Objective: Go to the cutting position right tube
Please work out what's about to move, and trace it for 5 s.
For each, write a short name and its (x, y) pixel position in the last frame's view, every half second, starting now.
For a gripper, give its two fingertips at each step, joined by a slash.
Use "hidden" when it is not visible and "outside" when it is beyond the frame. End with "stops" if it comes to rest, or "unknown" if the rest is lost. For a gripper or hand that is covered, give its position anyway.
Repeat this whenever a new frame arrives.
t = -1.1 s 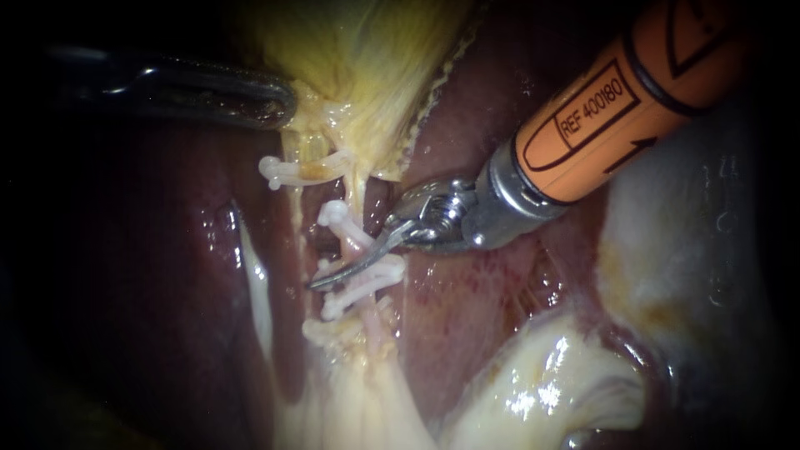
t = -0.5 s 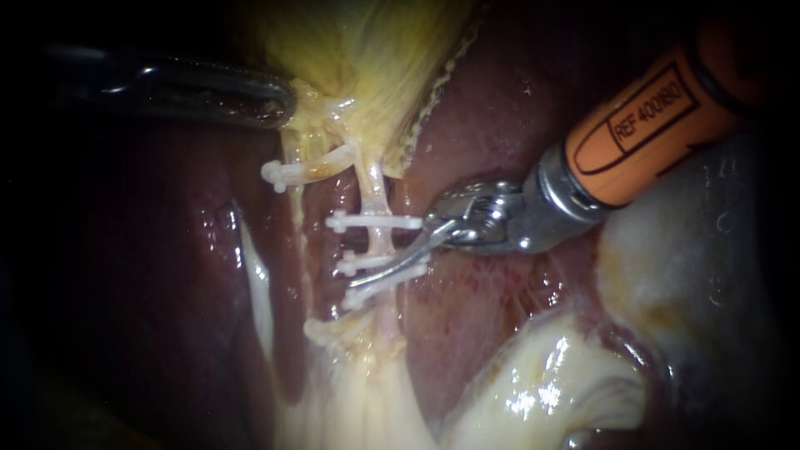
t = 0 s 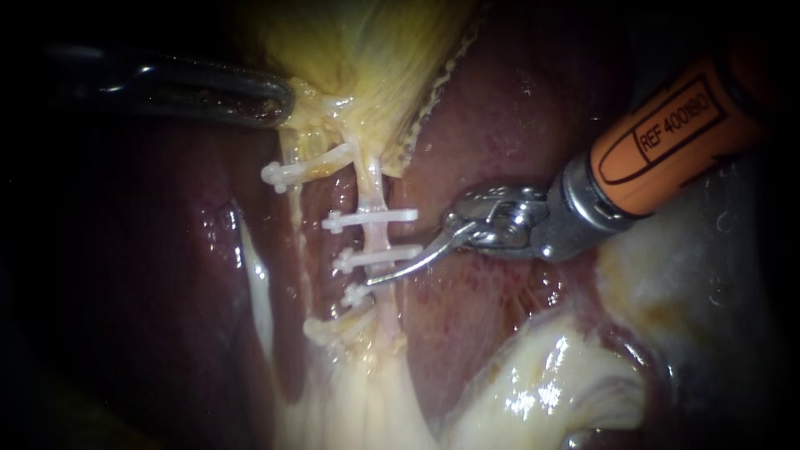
pale pink tube with three white clips: (378, 249) (370, 249) (363, 250) (361, 250) (381, 247) (366, 249) (351, 251) (342, 252) (335, 252) stops
right gripper: (366, 284)/(369, 280) (347, 278)/(350, 274) (328, 273)/(330, 268) (320, 267)/(322, 262) (358, 259)/(360, 256) (331, 263)/(333, 260) (304, 268)/(307, 263) (286, 269)/(280, 249) (271, 270)/(254, 231) (260, 270)/(234, 216) (265, 270)/(240, 216)

